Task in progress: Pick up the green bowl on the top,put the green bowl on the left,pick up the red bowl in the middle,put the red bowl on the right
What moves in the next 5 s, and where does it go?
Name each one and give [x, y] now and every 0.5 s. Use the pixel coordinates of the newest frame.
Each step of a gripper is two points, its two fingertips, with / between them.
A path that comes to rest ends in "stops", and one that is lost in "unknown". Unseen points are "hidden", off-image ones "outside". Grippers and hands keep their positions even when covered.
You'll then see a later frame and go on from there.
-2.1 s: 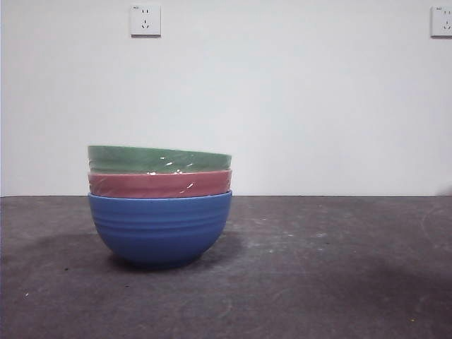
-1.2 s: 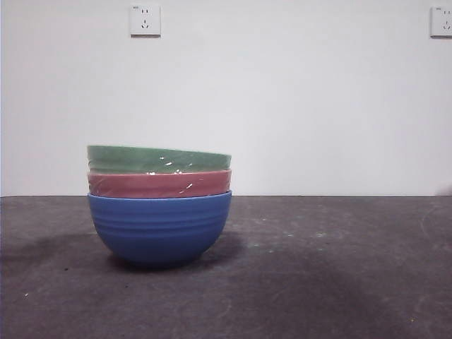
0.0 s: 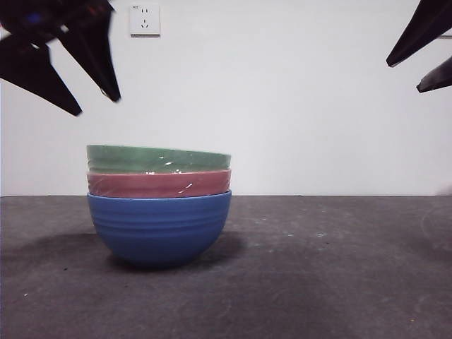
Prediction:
green bowl: [159, 184] [158, 183] [145, 153] [109, 50] [58, 83] [20, 246] [7, 260] [4, 261] stops
red bowl: [160, 207] [159, 207] [157, 206] [162, 206] [162, 206] [164, 206] [167, 205] [162, 206] [162, 206] [165, 206] [177, 188]
blue bowl: [160, 229] [159, 229] [158, 228] [162, 229] [163, 229] [164, 228] [166, 228] [163, 229] [163, 229] [166, 228] [172, 227]
left gripper: [78, 114]/[117, 100] [95, 160]/[122, 157] [98, 122]/[104, 122] [73, 20]/[78, 19] outside outside outside [0, 74]/[10, 70] outside outside outside
right gripper: [388, 64]/[418, 90] [389, 65]/[419, 91] [389, 66]/[419, 91] [390, 67]/[420, 92] [394, 70]/[425, 94] [392, 69]/[424, 94] [360, 56]/[395, 88] [254, 43]/[294, 83] [142, 125]/[177, 138] [133, 185]/[153, 183] [139, 164]/[147, 162]

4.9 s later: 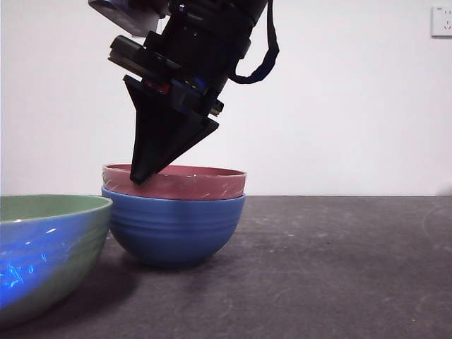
red bowl: [174, 204] [193, 130] [342, 155] [310, 217] [308, 224] stops
right gripper: [136, 182]/[143, 179] [156, 96]/[162, 95] [296, 126]/[303, 124] [261, 168]/[270, 166] [251, 112]/[275, 113] outside outside outside outside outside outside

